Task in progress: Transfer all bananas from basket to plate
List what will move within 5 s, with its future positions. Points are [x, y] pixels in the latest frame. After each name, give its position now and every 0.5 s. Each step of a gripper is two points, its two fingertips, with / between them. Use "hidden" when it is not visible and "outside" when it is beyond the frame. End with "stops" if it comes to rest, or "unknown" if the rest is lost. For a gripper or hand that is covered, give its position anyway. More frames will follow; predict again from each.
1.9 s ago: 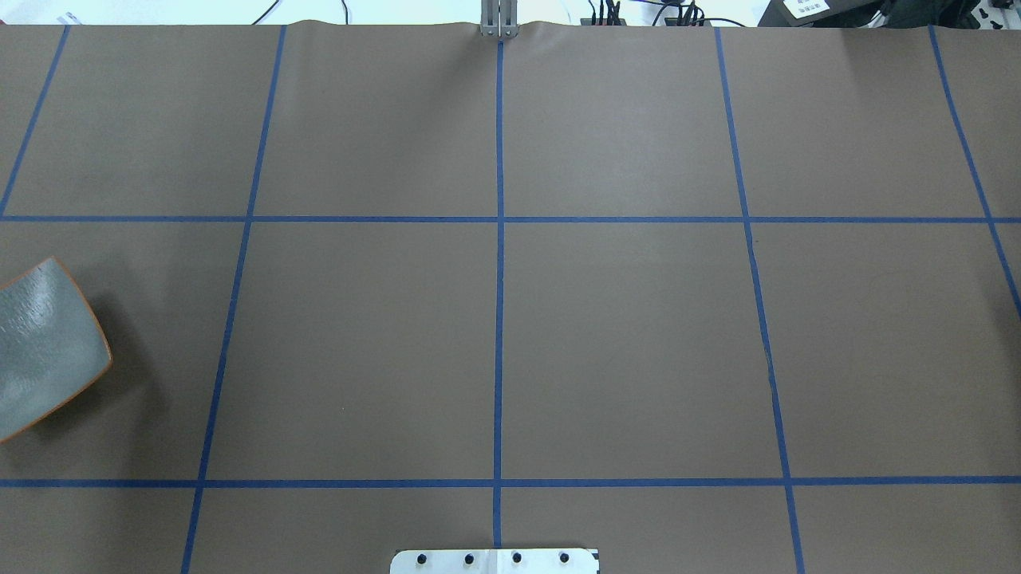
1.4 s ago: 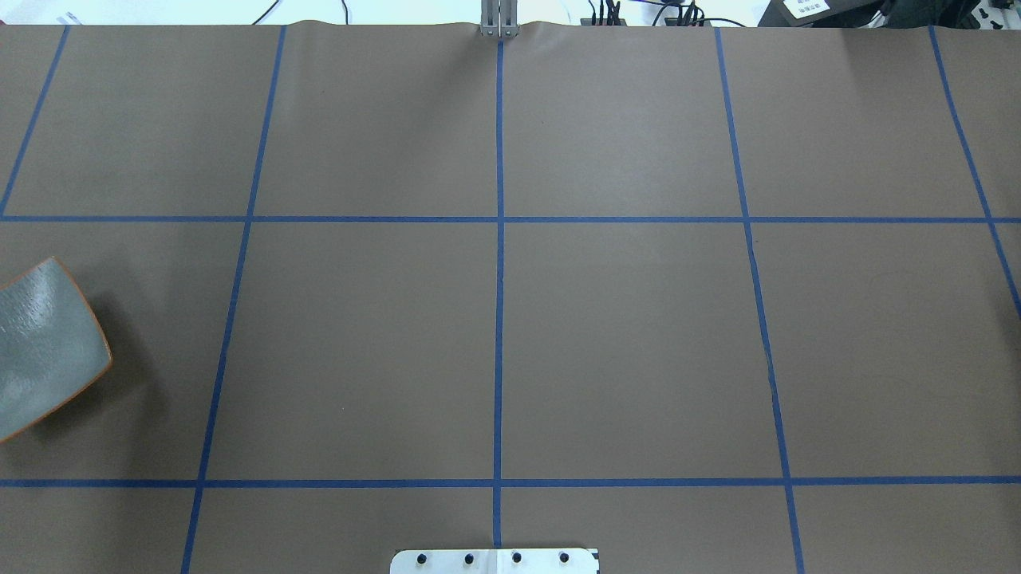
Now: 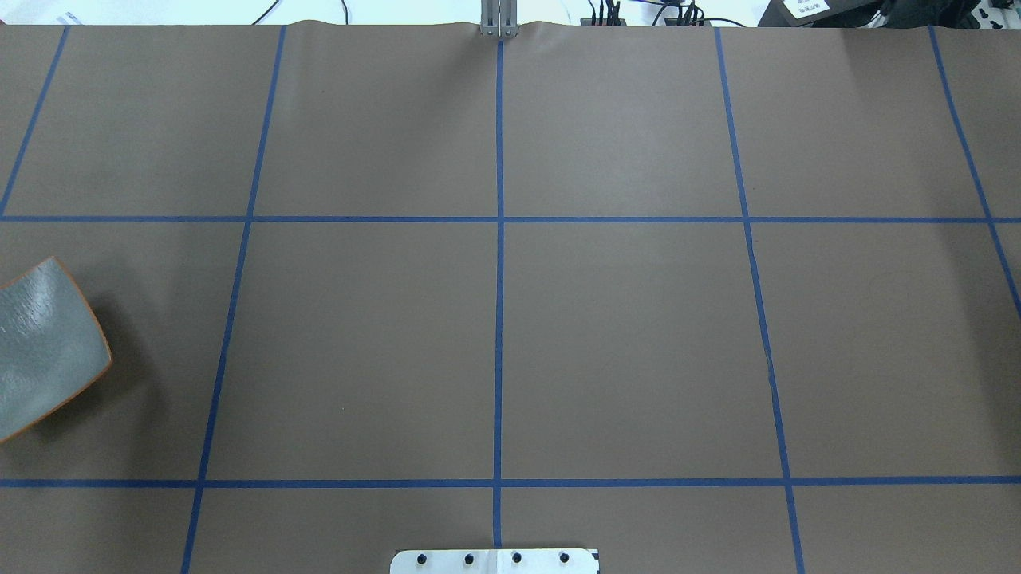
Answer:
slender yellow banana: hidden hidden [834, 100] [761, 107] [627, 118] [492, 130] [425, 147] [411, 151] stops
robot's left gripper: outside outside outside [91, 73]/[137, 68] [223, 95]/[269, 62] [268, 118]/[311, 59] [352, 132]/[386, 57] [384, 136]/[412, 59] [388, 131]/[412, 60] [398, 113]/[410, 79] [393, 114]/[403, 83]
robot's right gripper: outside outside [930, 116]/[953, 105] [733, 109]/[759, 103] [574, 123]/[602, 117] [478, 139]/[508, 132] [423, 157]/[455, 152] [406, 161]/[439, 157] [399, 162]/[432, 158] [396, 160]/[428, 156] [401, 148]/[474, 142]

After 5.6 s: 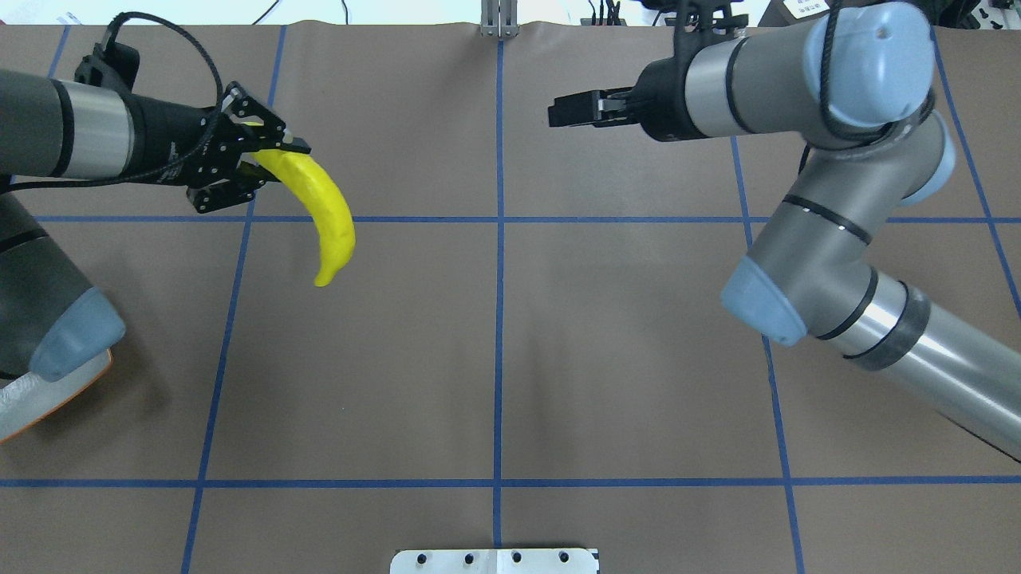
slender yellow banana: [317, 206] [187, 255] [57, 303] [34, 324] [35, 336] stops
robot's left gripper: [300, 174]/[311, 148] [179, 242]/[196, 226] [64, 286]/[84, 279] [28, 305]/[50, 305] [20, 300]/[58, 303] [3, 276]/[56, 278] [4, 264]/[56, 266] [8, 257]/[59, 261] [13, 254]/[62, 260] stops
robot's right gripper: [557, 119]/[617, 117] [676, 116]/[732, 108] [764, 121]/[818, 106] [848, 150]/[899, 126] [905, 161]/[953, 134] [964, 182]/[1012, 152] outside outside outside outside outside

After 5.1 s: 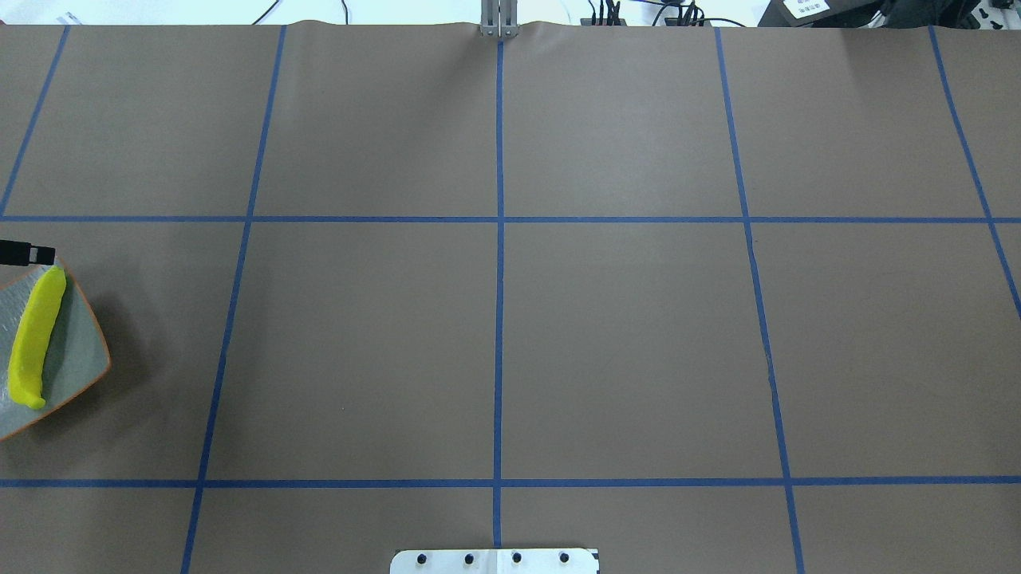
thick yellow banana: hidden hidden hidden hidden hidden hidden hidden hidden hidden [919, 130] [698, 124]
robot's left gripper: [17, 251]/[65, 258] [17, 250]/[65, 258] [18, 248]/[66, 257] [21, 246]/[68, 255] [23, 244]/[71, 253] [23, 245]/[70, 254] [25, 245]/[72, 254] [46, 221]/[92, 231] [115, 165]/[158, 169] [220, 149]/[260, 142] [295, 140]/[335, 126]
robot's right gripper: outside outside outside outside outside outside outside outside outside [874, 77]/[897, 90] [692, 80]/[717, 95]

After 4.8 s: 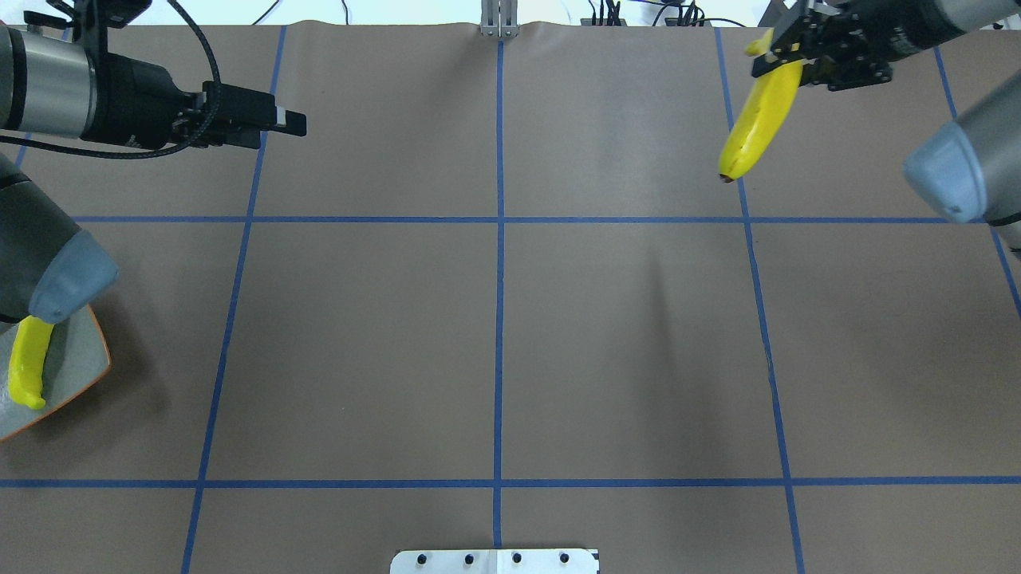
thick yellow banana: [763, 108] [628, 142] [540, 166] [464, 226] [439, 245] [440, 245] [442, 244] [441, 245] [306, 262] [149, 280] [59, 289]
robot's left gripper: [267, 140]/[307, 128] [330, 163]/[370, 152] [385, 233]/[425, 233] [404, 263]/[442, 268] [404, 265]/[442, 270] [423, 288]/[455, 297] [447, 309]/[461, 313] [435, 312]/[449, 316] [324, 330]/[337, 333] [153, 338]/[167, 343] [12, 351]/[28, 360]
robot's right gripper: [767, 71]/[791, 86] [616, 100]/[642, 115] [513, 133]/[541, 148] [456, 182]/[486, 195] [434, 203]/[466, 215] [428, 201]/[460, 213] [427, 197]/[460, 209] [430, 155]/[499, 185] [558, 112]/[619, 144] [674, 111]/[733, 131] [814, 124]/[876, 128]

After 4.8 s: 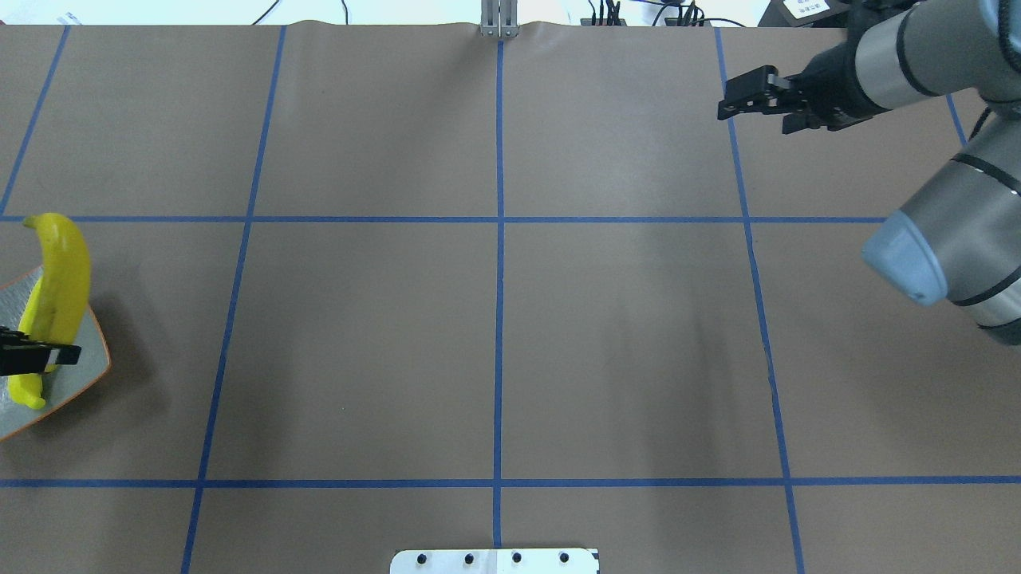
thick yellow banana: [59, 289] hidden hidden [13, 327] stops
robot's left gripper: [69, 347]/[84, 355] outside outside outside outside outside/[8, 354] outside/[12, 348] outside/[22, 339] outside/[31, 330] [5, 291]/[36, 324] [7, 288]/[38, 322]
robot's right gripper: [742, 115]/[803, 127] [908, 139]/[970, 134] [990, 151]/outside [1007, 152]/outside outside outside outside outside outside outside outside

